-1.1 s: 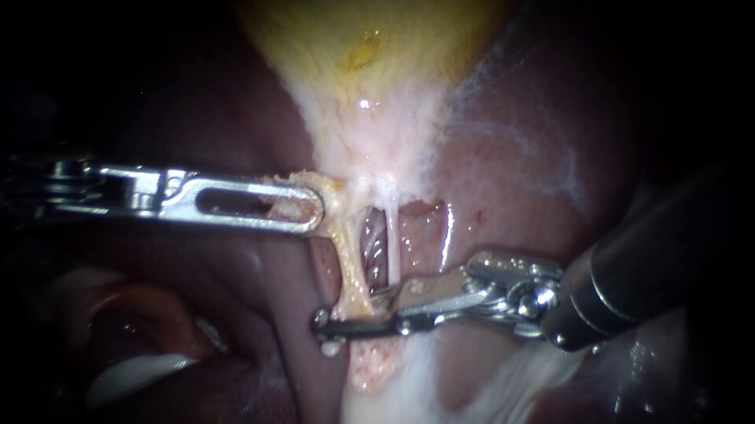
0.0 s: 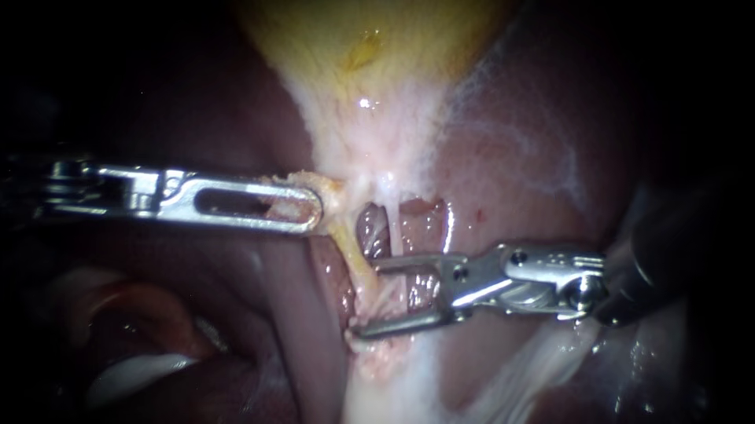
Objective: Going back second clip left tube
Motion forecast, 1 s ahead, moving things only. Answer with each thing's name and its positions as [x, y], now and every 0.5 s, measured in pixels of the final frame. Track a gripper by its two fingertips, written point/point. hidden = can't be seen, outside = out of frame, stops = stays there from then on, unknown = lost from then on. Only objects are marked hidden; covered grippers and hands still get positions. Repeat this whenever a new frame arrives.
white surgical clip: [377, 310] [356, 309] [347, 309]
right gripper: [368, 265]/[352, 333] [395, 245]/[390, 314] [432, 221]/[433, 293]

